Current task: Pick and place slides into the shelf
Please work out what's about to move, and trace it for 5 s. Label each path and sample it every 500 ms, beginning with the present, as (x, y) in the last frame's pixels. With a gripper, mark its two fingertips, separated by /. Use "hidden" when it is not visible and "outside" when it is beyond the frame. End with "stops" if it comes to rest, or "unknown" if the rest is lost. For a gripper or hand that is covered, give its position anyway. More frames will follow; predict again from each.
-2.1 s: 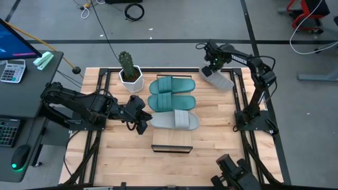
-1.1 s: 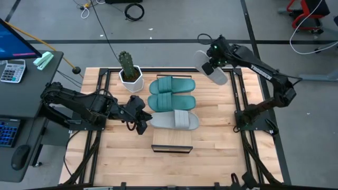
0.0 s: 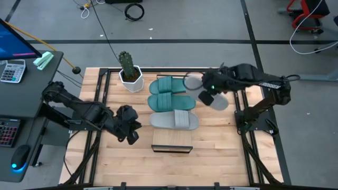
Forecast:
gray slide sandal: (206, 93) (198, 102) (191, 111) (181, 119) (163, 126) (149, 137) (136, 134) (129, 121) (127, 121) (128, 127) (136, 125)
robot's left gripper: (141, 125)/(142, 126) (131, 128)/(132, 130) (127, 128)/(128, 130) (127, 130)/(127, 131) (128, 132)/(129, 133) (123, 139)/(123, 141) (116, 141)/(117, 143) (111, 138)/(111, 140) (106, 138)/(106, 139) stops
robot's right gripper: (207, 87)/(207, 87) (207, 103)/(207, 103) (193, 118)/(193, 118) (187, 113)/(188, 112) (169, 118)/(169, 117) (155, 135)/(155, 134) (141, 127)/(141, 127) (135, 114)/(136, 114) (132, 112)/(133, 112) (131, 123)/(131, 122) (142, 118)/(142, 117)

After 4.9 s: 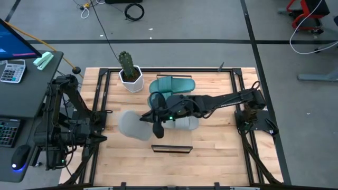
gray slide sandal: (135, 125) (137, 125) (139, 128) (139, 126) (138, 119) (134, 116) (130, 105) (130, 95) stops
robot's left gripper: (106, 138)/(106, 139) (106, 138)/(107, 139) (106, 138)/(107, 139) (108, 137)/(108, 137) (115, 130)/(115, 132) (118, 123)/(120, 132) (121, 120)/(123, 130) (123, 115)/(126, 123) (124, 109)/(129, 117) (126, 109)/(129, 113) (126, 110)/(128, 113)
robot's right gripper: (140, 119)/(140, 119) (141, 119)/(141, 118) (143, 122)/(143, 122) (143, 120)/(143, 120) (143, 114)/(143, 114) (140, 111)/(140, 111) (139, 99)/(139, 99) (141, 89)/(141, 89) (140, 88)/(140, 88) (139, 90)/(139, 90) (139, 93)/(139, 91)

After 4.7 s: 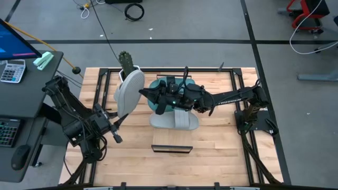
gray slide sandal: (129, 94) (131, 97) (135, 101) (148, 111) (158, 118) (162, 122) (166, 126) (169, 130) (172, 132) stops
robot's left gripper: (126, 110)/(128, 113) (126, 110)/(128, 113) (127, 116)/(129, 119) (135, 122)/(136, 125) (141, 121)/(141, 124) (151, 126)/(151, 129) (146, 130)/(147, 132) (157, 135)/(157, 137) (153, 133)/(153, 135) stops
robot's right gripper: (139, 91)/(139, 91) (142, 93)/(142, 90) (173, 88)/(175, 83) (211, 91)/(213, 86) (216, 111)/(218, 106) (219, 111)/(221, 106) (221, 112)/(224, 107) (221, 114)/(224, 108) stops

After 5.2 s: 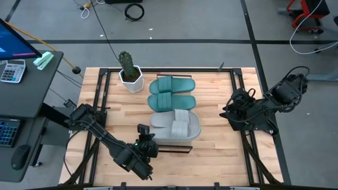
robot's right gripper: (220, 115)/(223, 110) (220, 115)/(223, 110) (219, 116)/(222, 110) (211, 131)/(213, 125) (209, 134)/(211, 128) (209, 135)/(210, 129) (198, 136)/(200, 130) (189, 136)/(192, 131) (186, 138)/(189, 133) stops

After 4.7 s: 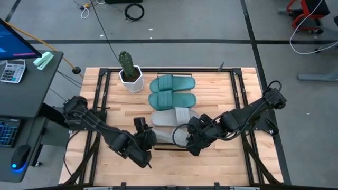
robot's left gripper: (152, 127)/(154, 136) (154, 130)/(155, 139) (155, 131)/(156, 134) (156, 132)/(157, 135) (156, 135)/(158, 142) (155, 134)/(157, 144) (157, 137)/(158, 147) (159, 134)/(160, 145) (158, 134)/(160, 144) stops
robot's right gripper: (186, 139)/(189, 133) (186, 139)/(189, 133) (186, 139)/(189, 133) (187, 139)/(189, 133) (187, 140)/(189, 134) (187, 139)/(189, 134) (187, 140)/(190, 135) (188, 140)/(190, 134) (191, 141)/(193, 135) (191, 146)/(193, 141) (191, 146)/(193, 140)

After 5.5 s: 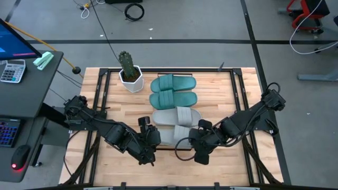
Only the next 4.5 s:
gray slide sandal: (175, 136) (175, 135) (176, 134) (176, 131) (176, 129) (176, 128) stops
gray slide sandal: (177, 117) (177, 116) (177, 115) (177, 113) (177, 111) (177, 110) stops
teal slide sandal: (173, 99) (173, 99) (173, 99) (173, 97) (173, 95) (173, 94) stops
teal slide sandal: (173, 83) (173, 83) (173, 83) (173, 81) (173, 80) (173, 79) stops
wooden shelf with black frame: (174, 111) (174, 111) (175, 111) (175, 109) (175, 108) (175, 106) stops
robot's right gripper: (193, 148)/(194, 142) (192, 145)/(192, 143) (193, 142)/(193, 141) (195, 137)/(195, 137) (195, 135)/(195, 134) (195, 134)/(195, 133) (194, 132)/(194, 131) (194, 133)/(194, 130) (192, 129)/(192, 125) (187, 126)/(187, 126)

